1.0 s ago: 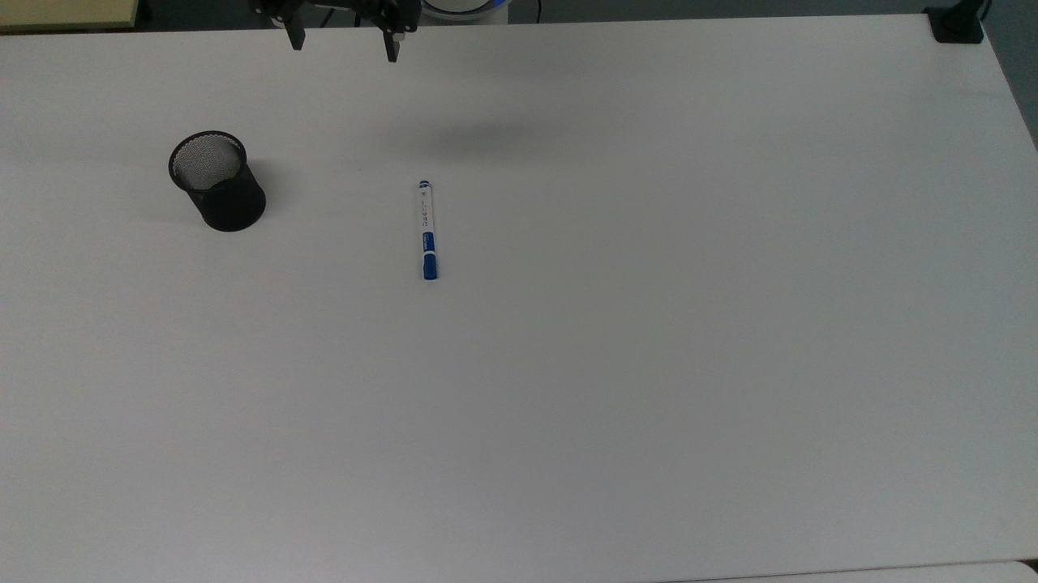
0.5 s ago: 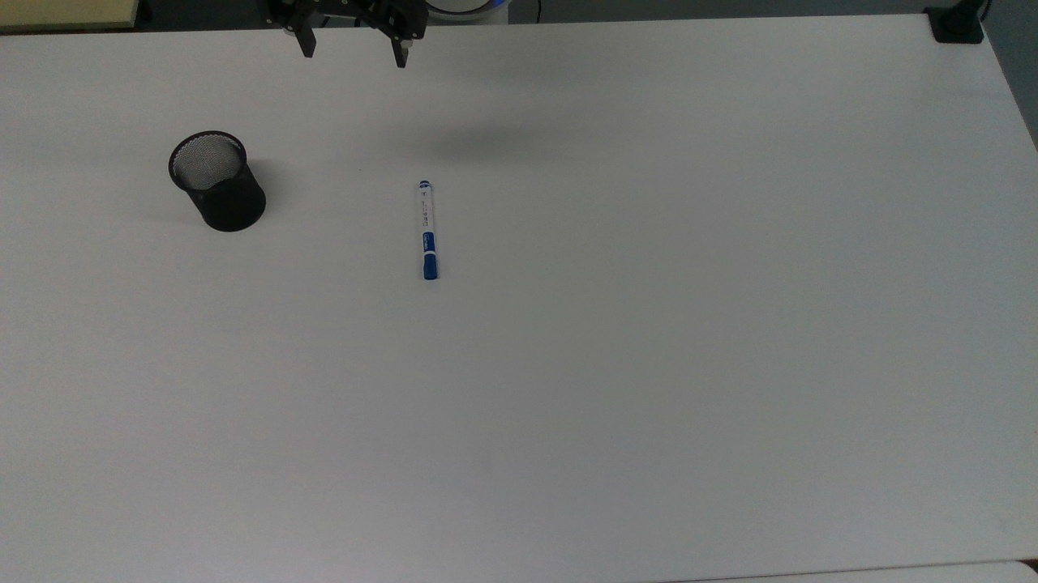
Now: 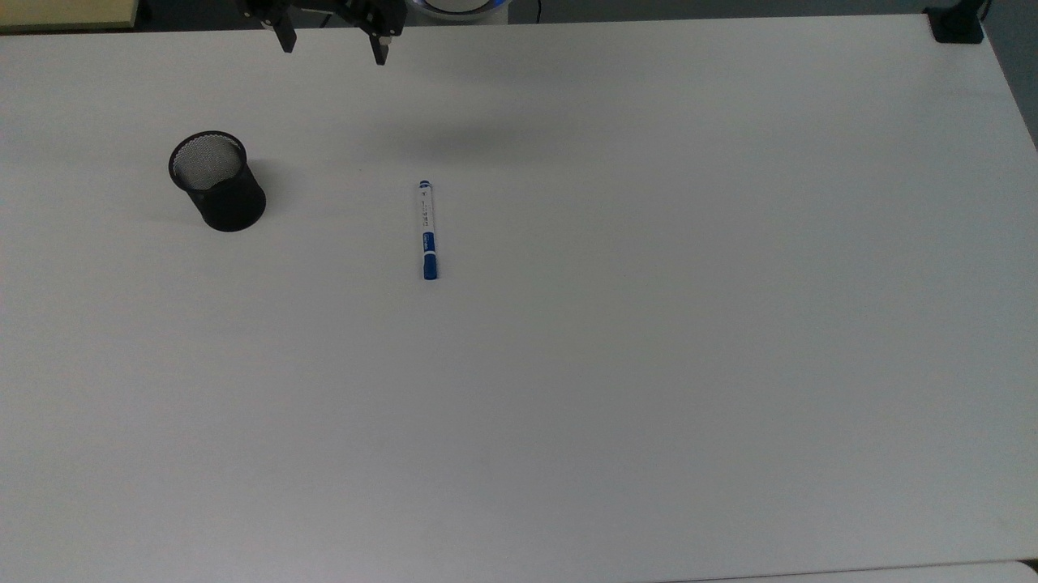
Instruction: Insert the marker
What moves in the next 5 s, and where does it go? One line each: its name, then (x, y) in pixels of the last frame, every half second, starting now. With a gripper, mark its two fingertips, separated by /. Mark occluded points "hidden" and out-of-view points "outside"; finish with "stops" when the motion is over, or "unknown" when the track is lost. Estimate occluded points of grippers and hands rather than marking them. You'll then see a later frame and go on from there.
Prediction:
blue and white marker: (428, 230) (428, 230) (428, 230) (428, 230) (428, 230) (428, 230) (428, 230) (428, 230) (433, 230) (436, 231) (348, 185)
black robot gripper: (287, 52)/(381, 65) (249, 27)/(340, 44) (245, 38)/(338, 55) (246, 53)/(338, 70) (261, 113)/(347, 129) (317, 197)/(392, 206) (372, 239)/(428, 241) (404, 262)/(451, 264) (423, 270)/(451, 272) (427, 274)/(443, 276) (323, 219)/(343, 223)

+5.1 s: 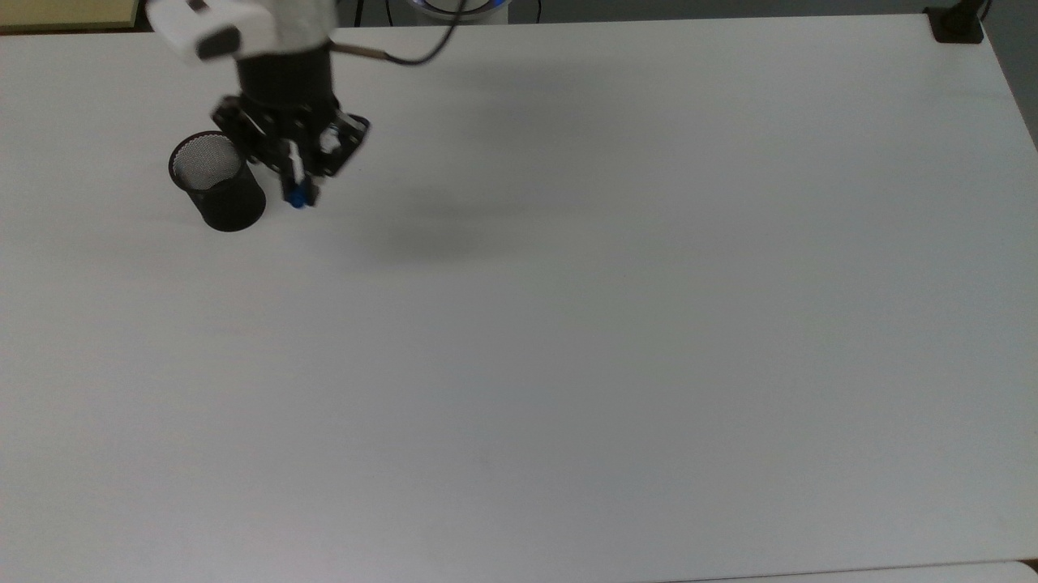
blue and white marker: (318, 168) (234, 138) (177, 127) (157, 139) (152, 152) (169, 156) (181, 161) (193, 170) (201, 179) stops
black robot gripper: (289, 199)/(310, 204) (195, 152)/(212, 158) (131, 134)/(149, 140) (112, 144)/(128, 150) (108, 156)/(123, 163) (129, 163)/(143, 169) (146, 170)/(160, 177) (157, 180)/(169, 187) (147, 174)/(179, 194) (150, 159)/(208, 196) (214, 128)/(283, 170)

